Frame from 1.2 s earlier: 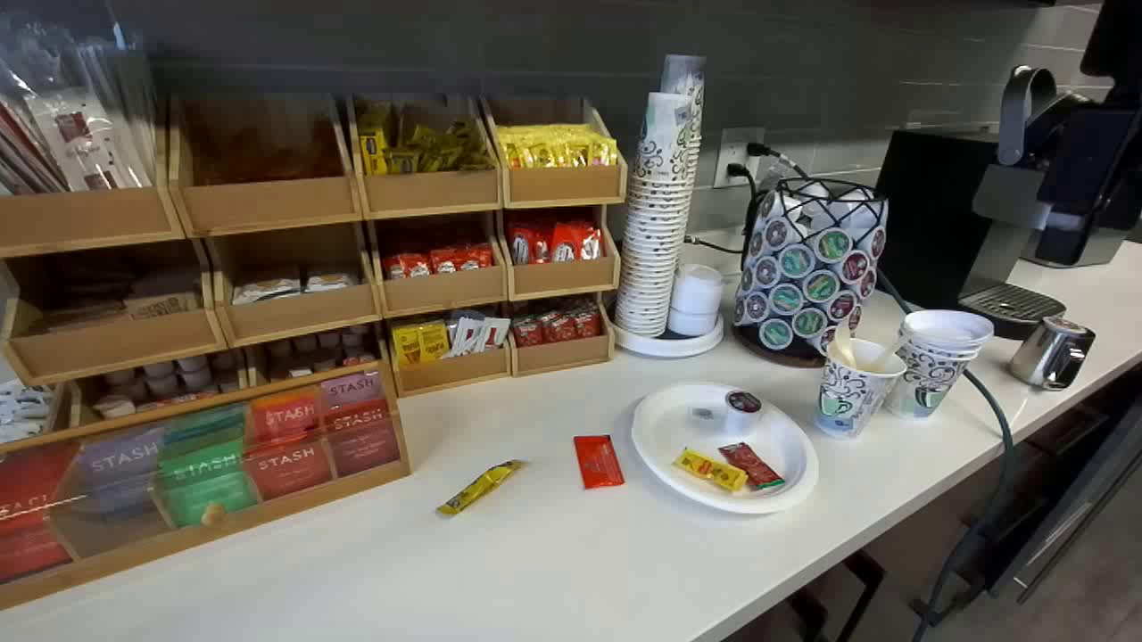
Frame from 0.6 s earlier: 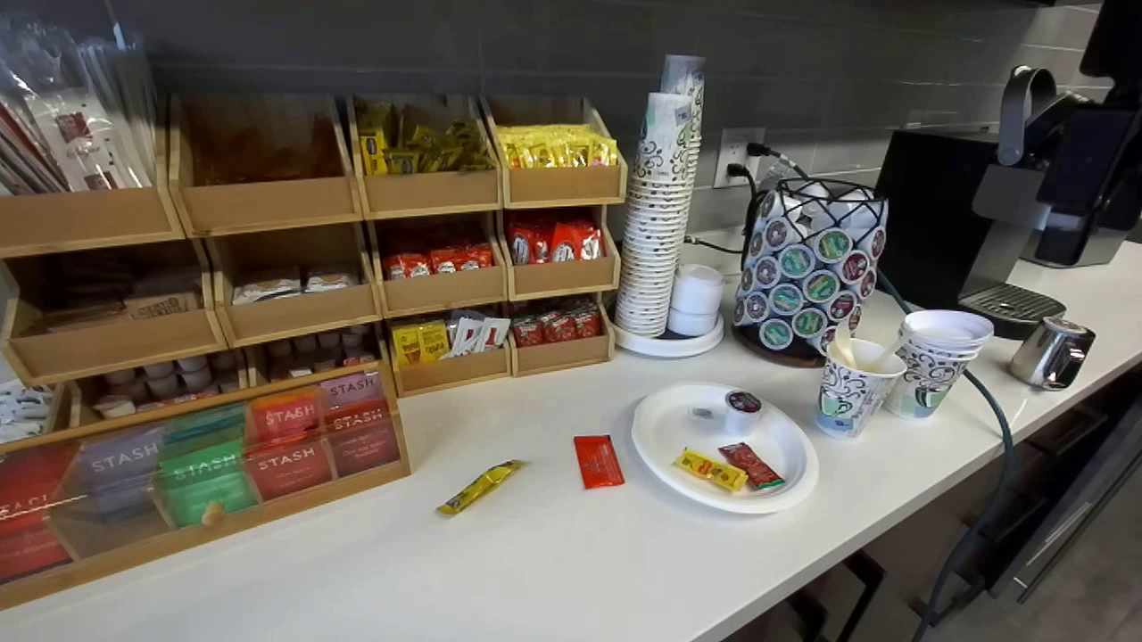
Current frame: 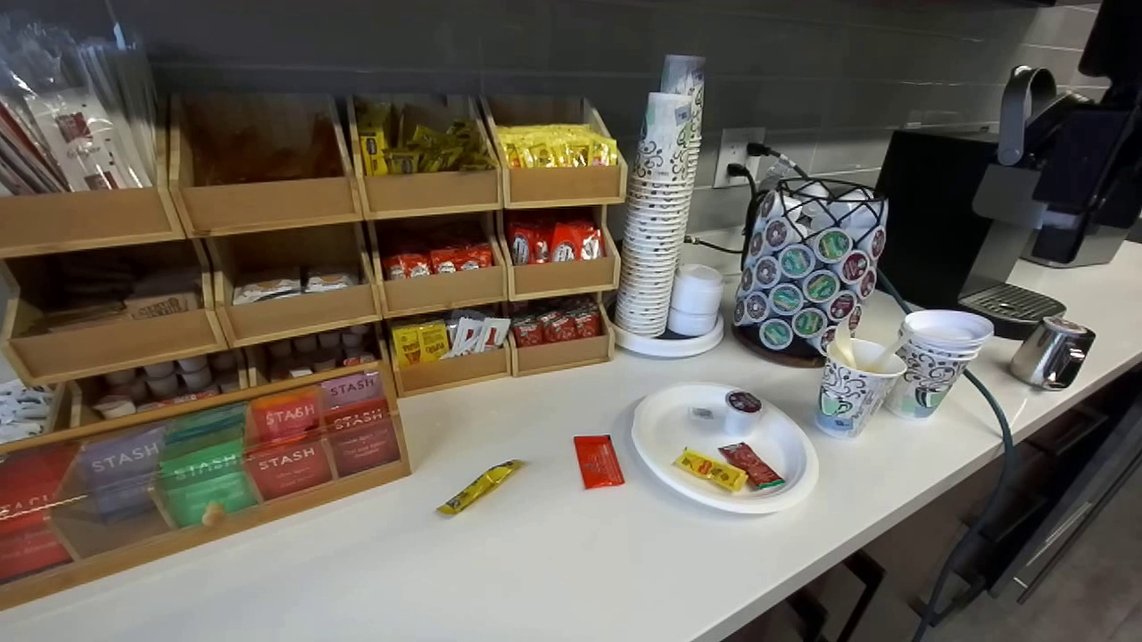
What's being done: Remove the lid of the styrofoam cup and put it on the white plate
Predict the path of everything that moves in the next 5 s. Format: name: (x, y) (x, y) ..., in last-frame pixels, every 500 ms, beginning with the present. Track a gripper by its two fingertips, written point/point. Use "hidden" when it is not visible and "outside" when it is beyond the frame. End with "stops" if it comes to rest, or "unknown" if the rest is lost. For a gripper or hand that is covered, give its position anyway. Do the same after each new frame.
white plastic cup lid: (946, 330) (946, 330) (946, 330) (943, 329) (941, 329) (938, 327) (931, 317) (918, 239) (840, 354) (772, 442) (733, 446)
gripper: (1108, 225)/(1054, 258) (1058, 274)/(981, 285) (1050, 335)/(967, 326) (1021, 344)/(946, 315) (988, 342)/(932, 310) (975, 345)/(950, 331) (968, 333)/(963, 330) (958, 254)/(953, 252) (895, 354)/(889, 353) (801, 432)/(796, 433) (765, 427)/(750, 429)

